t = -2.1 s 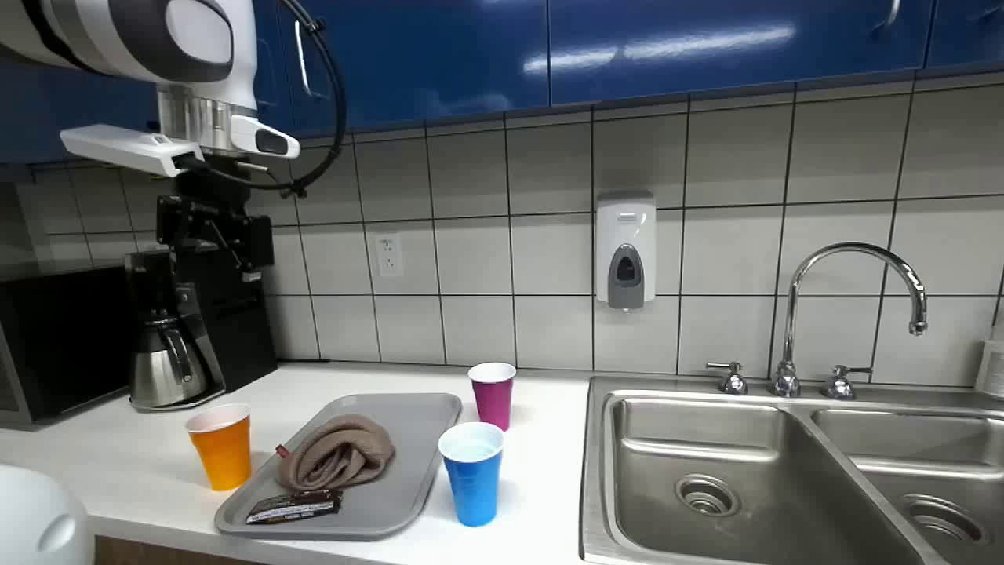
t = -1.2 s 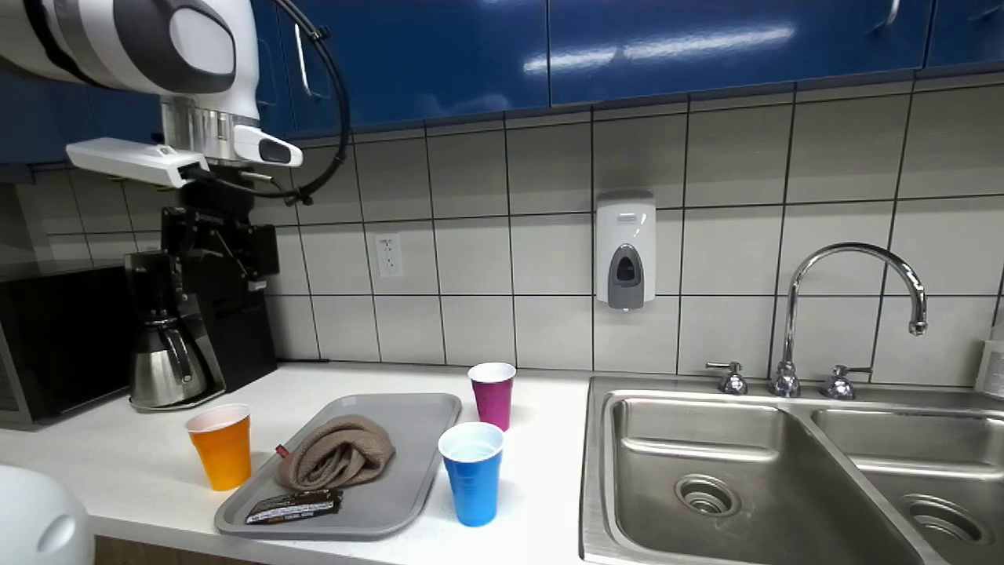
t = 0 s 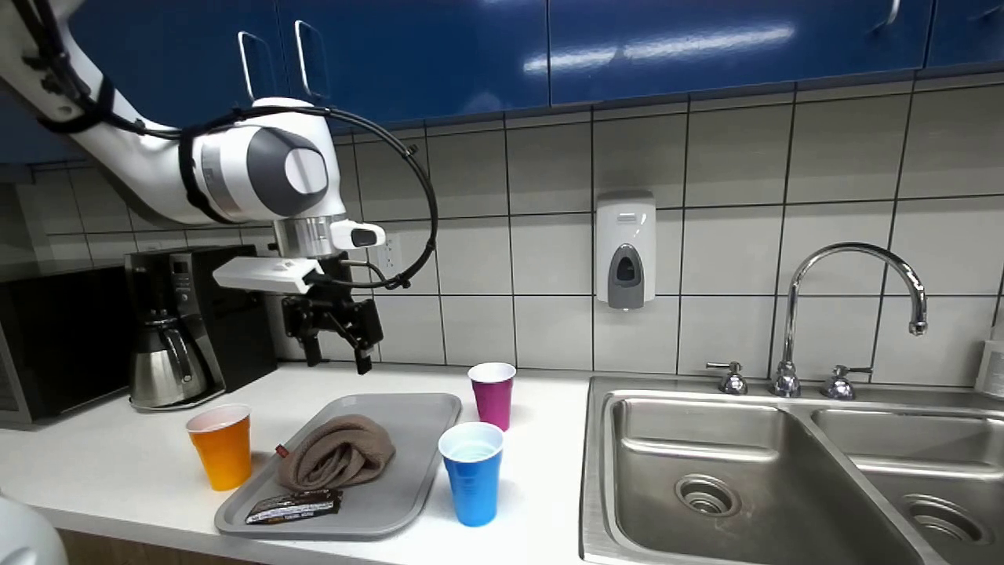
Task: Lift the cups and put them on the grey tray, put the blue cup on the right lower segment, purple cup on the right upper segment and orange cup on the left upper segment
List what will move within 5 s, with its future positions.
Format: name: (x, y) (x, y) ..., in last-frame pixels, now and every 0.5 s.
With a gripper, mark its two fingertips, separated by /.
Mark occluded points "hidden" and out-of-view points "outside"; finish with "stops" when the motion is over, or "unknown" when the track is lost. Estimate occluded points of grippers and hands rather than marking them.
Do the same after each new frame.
blue plastic cup: (472, 472) (472, 472) (472, 472) (472, 472) (472, 472) (472, 472) (472, 472) (470, 472) (460, 469) (460, 458) (446, 449)
gripper: (366, 370)/(317, 365) (406, 378)/(360, 371) (448, 383)/(403, 375) (477, 401)/(432, 392) (482, 426)/(439, 413) (480, 437)/(438, 423) (476, 449)/(437, 434) (461, 449)/(432, 438) (436, 436)/(429, 433) (441, 424)/(439, 423) (443, 405)/(442, 404)

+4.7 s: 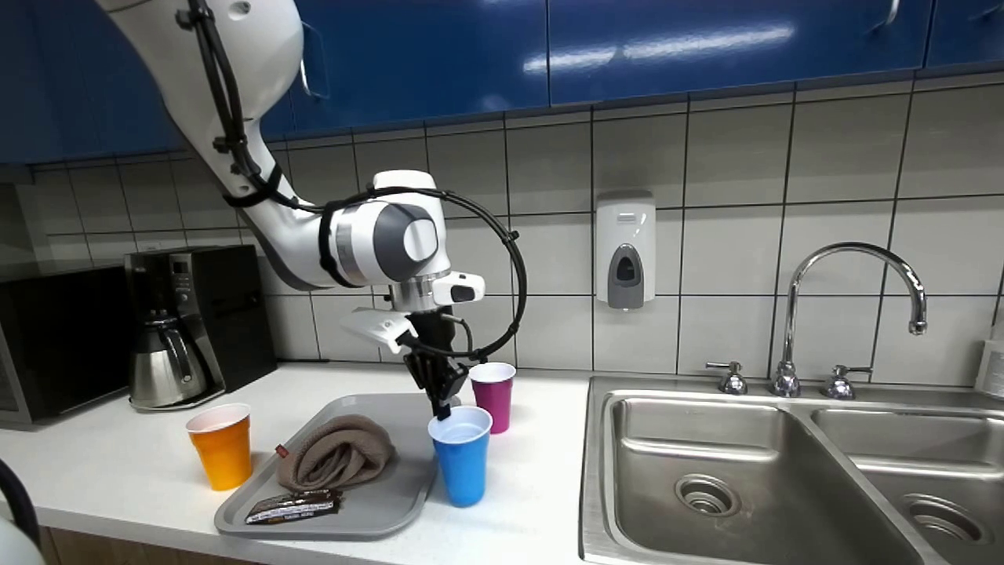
blue plastic cup: (461, 454) (438, 447) (414, 441) (394, 442) (388, 456) stops
gripper: (444, 418)/(442, 417) (435, 398)/(433, 397) (395, 390)/(393, 389) (375, 405)/(373, 405) (369, 426)/(367, 425) (376, 423)/(354, 418) (385, 389)/(345, 382) (414, 368)/(376, 362) (450, 376)/(414, 371) (474, 380)/(440, 375) (488, 365)/(455, 360)

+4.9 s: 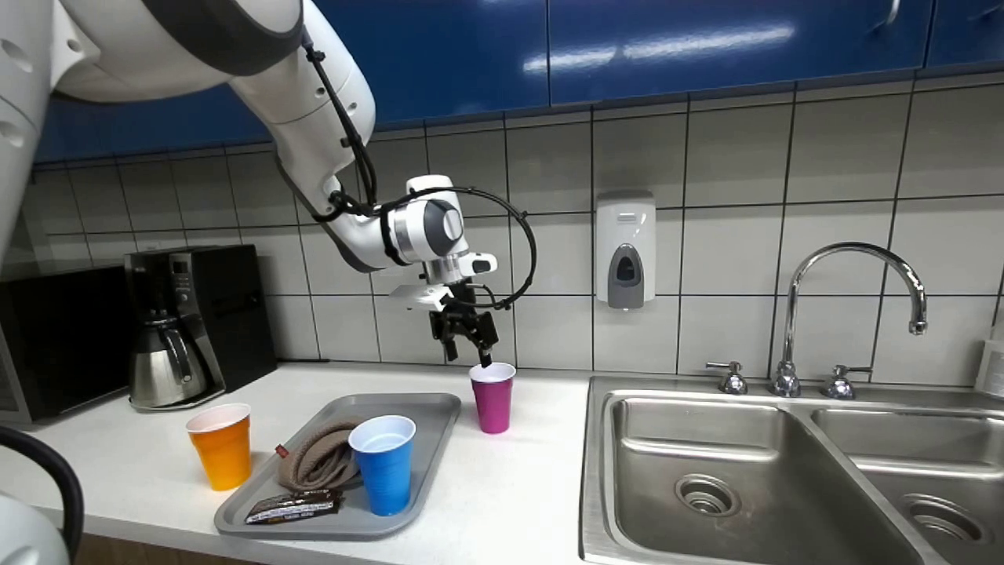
purple plastic cup: (493, 395) (493, 395) (493, 395) (493, 395) (494, 395) (498, 394) (494, 388) (471, 376) (440, 379) (423, 387) (419, 391)
gripper: (487, 366)/(454, 361) (490, 364)/(458, 358) (491, 371)/(460, 366) (493, 382)/(462, 377) (488, 386)/(476, 383) (490, 384)/(489, 384) (488, 372)/(487, 372) (462, 364)/(461, 364) (429, 369)/(428, 369) (414, 376)/(413, 376) (410, 381)/(409, 381)

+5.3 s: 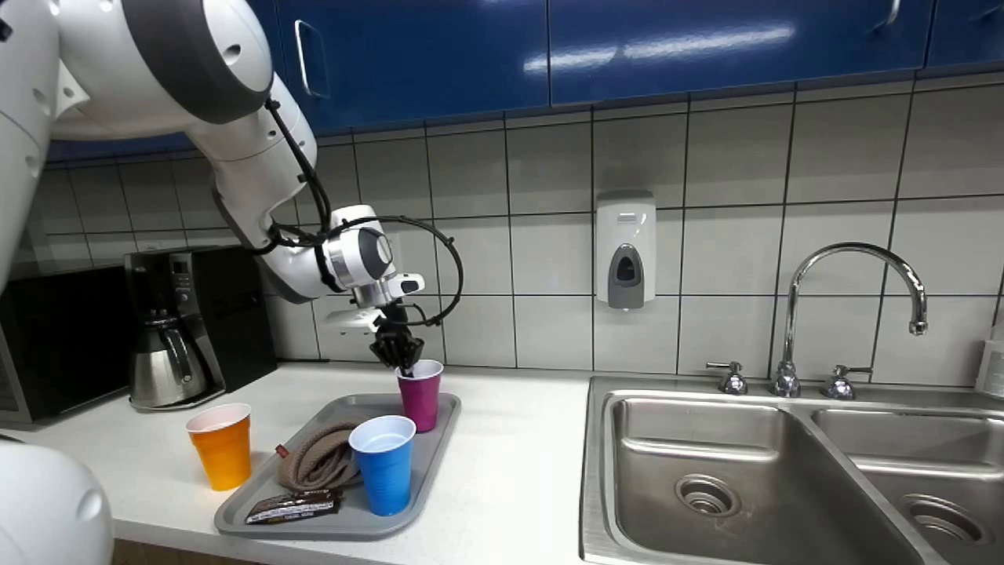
gripper: (410, 383)/(409, 383) (419, 385)/(405, 385) (421, 368)/(389, 369) (410, 349)/(376, 349) (385, 352)/(349, 352) (367, 352)/(330, 351) (367, 353)/(331, 352) (355, 355)/(318, 354) (323, 363)/(283, 364) (296, 373)/(252, 374) (286, 388)/(239, 390)

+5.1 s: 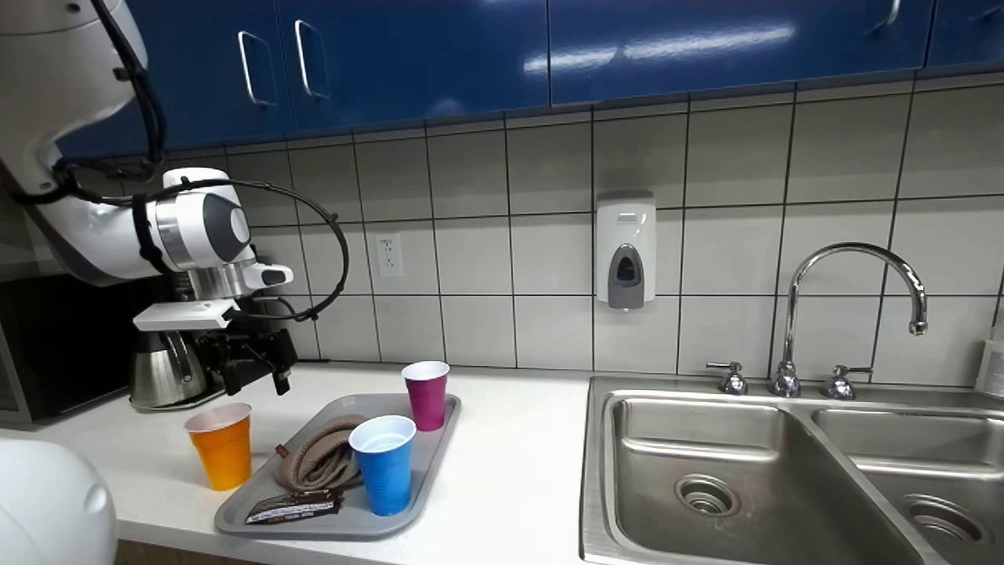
orange plastic cup: (223, 446) (223, 446) (223, 446) (223, 446) (223, 446) (223, 446) (223, 447) (223, 447) (225, 445) (229, 431) (254, 404)
gripper: (284, 390)/(237, 392) (278, 396)/(230, 398) (267, 408)/(218, 411) (268, 416)/(218, 419) (268, 425)/(219, 428) (267, 432)/(218, 434) (264, 437)/(229, 439) (253, 443)/(247, 444) (251, 442)/(248, 442) (248, 424)/(245, 424) (261, 390)/(259, 390)

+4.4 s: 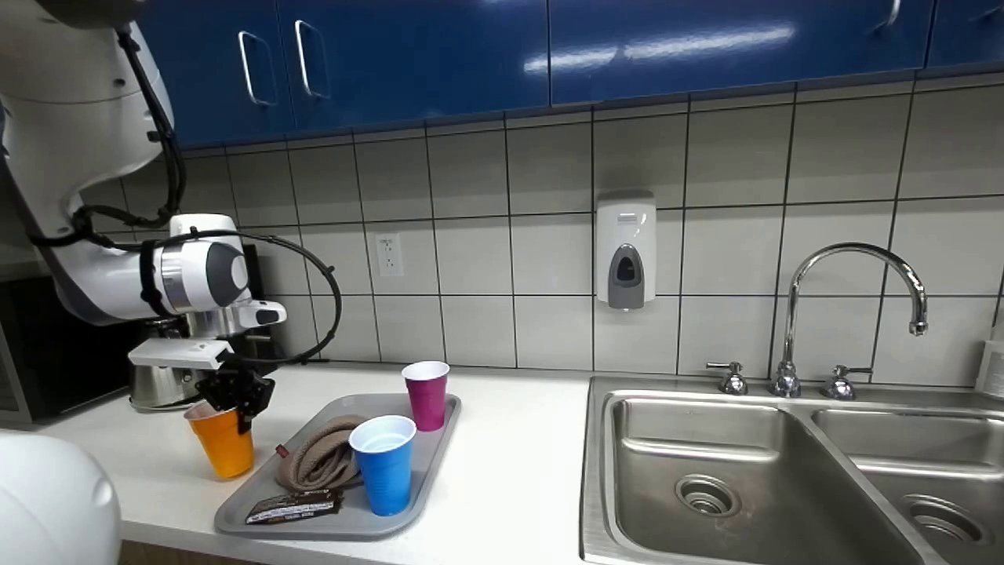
orange plastic cup: (224, 436) (249, 410) (273, 383) (299, 385) (320, 386) (323, 390) (323, 396) stops
gripper: (247, 432)/(244, 431) (256, 396)/(253, 395) (293, 381)/(290, 380) (317, 383)/(315, 383) (335, 384)/(333, 384) (338, 389)/(336, 388) (338, 398)/(337, 397) (344, 402)/(331, 394) (352, 394)/(332, 384) (351, 377)/(330, 367) (339, 370)/(317, 361)

